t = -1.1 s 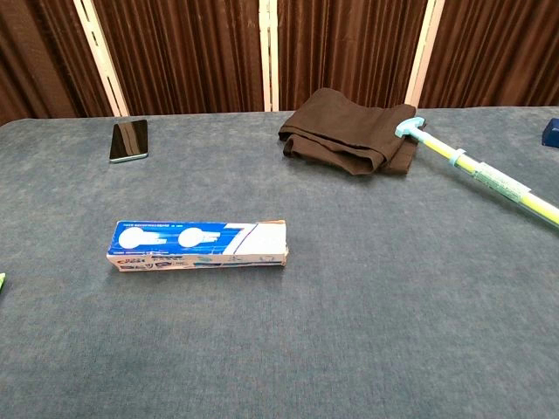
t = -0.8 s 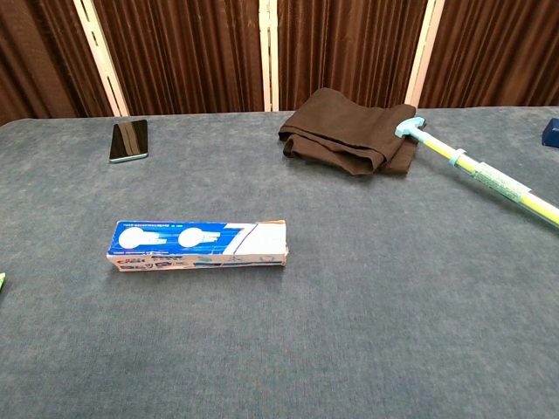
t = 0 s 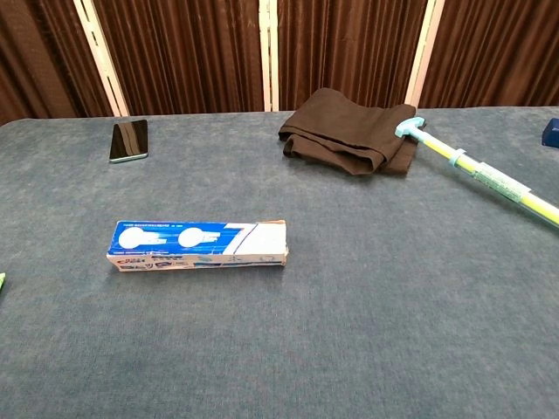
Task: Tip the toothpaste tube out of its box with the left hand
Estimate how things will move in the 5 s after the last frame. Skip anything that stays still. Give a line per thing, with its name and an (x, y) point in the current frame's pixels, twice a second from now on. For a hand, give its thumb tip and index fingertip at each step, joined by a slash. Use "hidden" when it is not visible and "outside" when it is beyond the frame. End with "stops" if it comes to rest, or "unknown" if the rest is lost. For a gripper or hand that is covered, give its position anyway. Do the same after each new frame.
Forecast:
blue and white toothpaste box: (198, 245) (198, 245) (198, 245) (198, 245) (198, 245) (199, 245) (192, 228) (181, 192) (139, 143) (108, 94) (91, 38)
white and blue toothpaste tube: hidden hidden hidden hidden hidden hidden hidden hidden (158, 145) (205, 169) (208, 199)
silver and black robot hand: outside outside (67, 239)/(119, 152) (130, 268)/(179, 193) (147, 277)/(186, 214) (157, 264)/(180, 226) (151, 247)/(172, 207) (141, 216)/(157, 174) (88, 153)/(119, 113) (57, 95)/(98, 57) outside

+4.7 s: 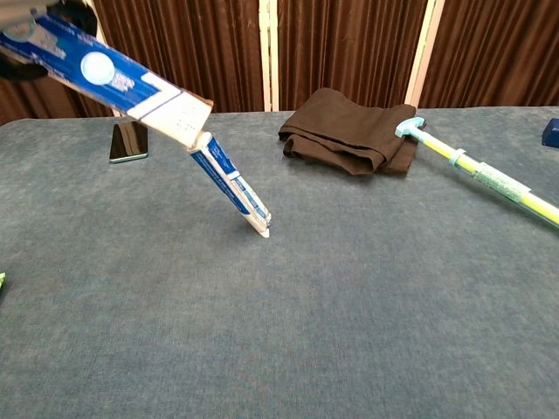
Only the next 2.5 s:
blue and white toothpaste box: (97, 74) (87, 14) (113, 73) (173, 181) (205, 247) (204, 253)
white and blue toothpaste tube: (230, 183) (193, 209) stops
silver and black robot hand: (46, 72)/(92, 35) outside (68, 109)/(107, 59) (107, 172)/(150, 105) (99, 212)/(143, 120) outside

